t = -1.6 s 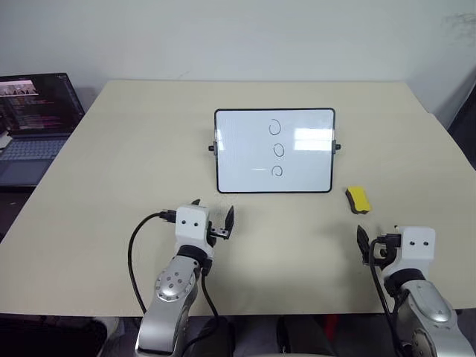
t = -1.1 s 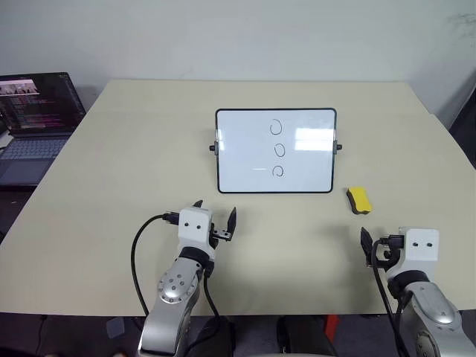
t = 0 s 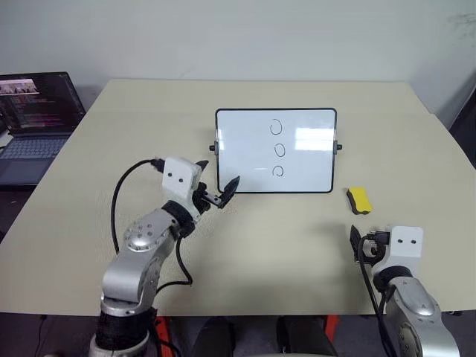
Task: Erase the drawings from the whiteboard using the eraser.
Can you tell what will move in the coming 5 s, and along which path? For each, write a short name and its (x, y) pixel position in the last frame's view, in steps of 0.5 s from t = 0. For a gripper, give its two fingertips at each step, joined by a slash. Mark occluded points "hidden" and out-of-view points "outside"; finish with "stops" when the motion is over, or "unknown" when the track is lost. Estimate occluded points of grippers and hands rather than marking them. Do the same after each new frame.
yellow and black eraser: (358, 200) (358, 200) (358, 200) (358, 200) (358, 200) (358, 200) (359, 200) (360, 199) (361, 199) (363, 197) (352, 176)
left gripper: (208, 161)/(239, 176) (221, 167)/(249, 187) (232, 172)/(256, 195) (228, 168)/(253, 191) (224, 162)/(250, 185) (226, 162)/(251, 186) (228, 163)/(252, 187) (229, 163)/(253, 188) (227, 161)/(251, 186) stops
right gripper: (353, 225)/(390, 225) (351, 222)/(388, 223) (350, 220)/(387, 220) (351, 219)/(387, 219) (351, 214)/(387, 214) (351, 204)/(386, 201) (349, 197)/(382, 195) (348, 192)/(379, 190) (351, 193)/(374, 191) (354, 194)/(370, 192) (344, 175)/(360, 171)

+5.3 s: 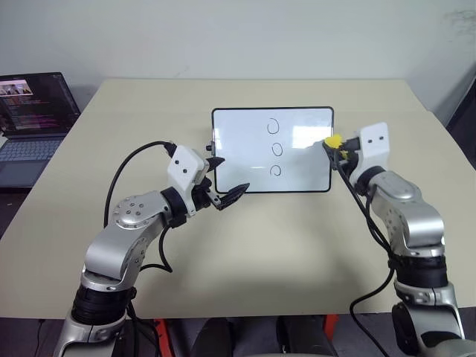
yellow and black eraser: (338, 148) (309, 119) (291, 111) (288, 114) (285, 117) (277, 129) (277, 136) (283, 120) (274, 118) (256, 129) (264, 120)
right gripper: (329, 148)/(345, 142) (302, 121)/(317, 114) (283, 113)/(298, 106) (280, 116)/(294, 109) (277, 120)/(291, 112) (270, 132)/(284, 125) (269, 139)/(283, 131) (276, 123)/(290, 115) (266, 122)/(280, 114) (249, 132)/(262, 124) (257, 124)/(271, 116)

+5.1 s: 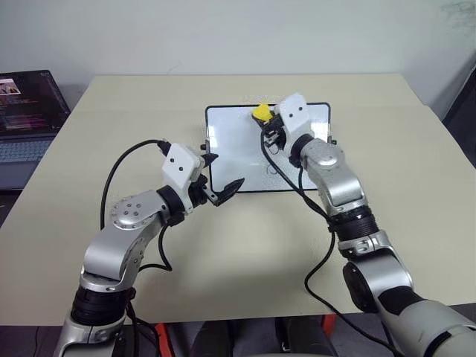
yellow and black eraser: (267, 118) (285, 118) (270, 120) (256, 122) (263, 109) (289, 116) (286, 118) (280, 128) (277, 135) (286, 136) (291, 136)
right gripper: (260, 121)/(274, 113) (277, 121)/(292, 113) (263, 123)/(277, 115) (248, 126)/(263, 118) (255, 113)/(270, 105) (282, 120)/(296, 112) (279, 122)/(293, 114) (273, 131)/(287, 122) (270, 139)/(283, 129) (279, 140)/(291, 130) (284, 139)/(296, 130)

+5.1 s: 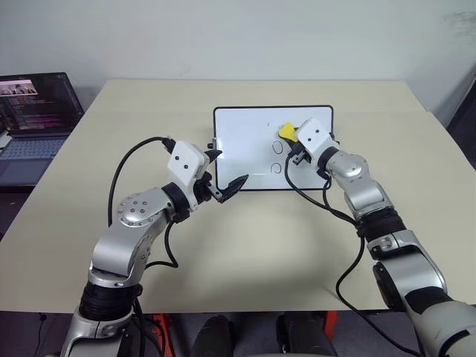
yellow and black eraser: (292, 135) (272, 131) (250, 123) (270, 127) (290, 130) (300, 136) (309, 141) (309, 141) (310, 144) (289, 141) (270, 140)
right gripper: (285, 139)/(297, 129) (265, 135)/(277, 126) (243, 128)/(256, 118) (263, 131)/(276, 121) (284, 135)/(296, 125) (292, 140)/(306, 130) (301, 145)/(315, 136) (302, 144)/(316, 135) (303, 147)/(317, 138) (282, 145)/(295, 135) (263, 144)/(276, 134)

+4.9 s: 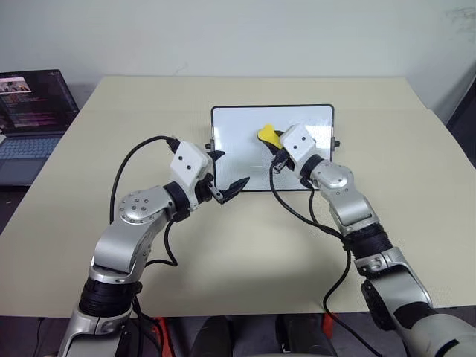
yellow and black eraser: (271, 138) (262, 144) (277, 142) (292, 143) (287, 142) (264, 135) (266, 147) (282, 146) (293, 150) (300, 155) (308, 161)
right gripper: (265, 143)/(278, 132) (255, 148)/(268, 138) (271, 146)/(283, 136) (286, 147)/(297, 137) (280, 146)/(292, 136) (257, 140)/(270, 129) (260, 150)/(272, 141) (274, 150)/(287, 140) (285, 154)/(298, 144) (292, 159)/(306, 149) (300, 164)/(314, 155)

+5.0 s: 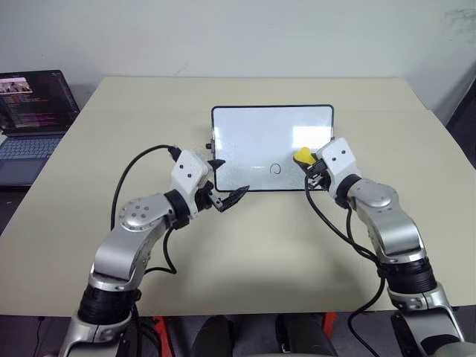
yellow and black eraser: (308, 161) (273, 142) (252, 134) (251, 138) (249, 155) (260, 168) (280, 167) (286, 167) (277, 164) (265, 165) (267, 167)
right gripper: (300, 164)/(314, 155) (265, 146)/(279, 136) (245, 139)/(259, 129) (243, 142)/(257, 132) (242, 158)/(255, 149) (254, 172)/(266, 162) (273, 171)/(285, 161) (278, 171)/(291, 161) (270, 169)/(283, 158) (258, 169)/(271, 159) (259, 171)/(272, 161)

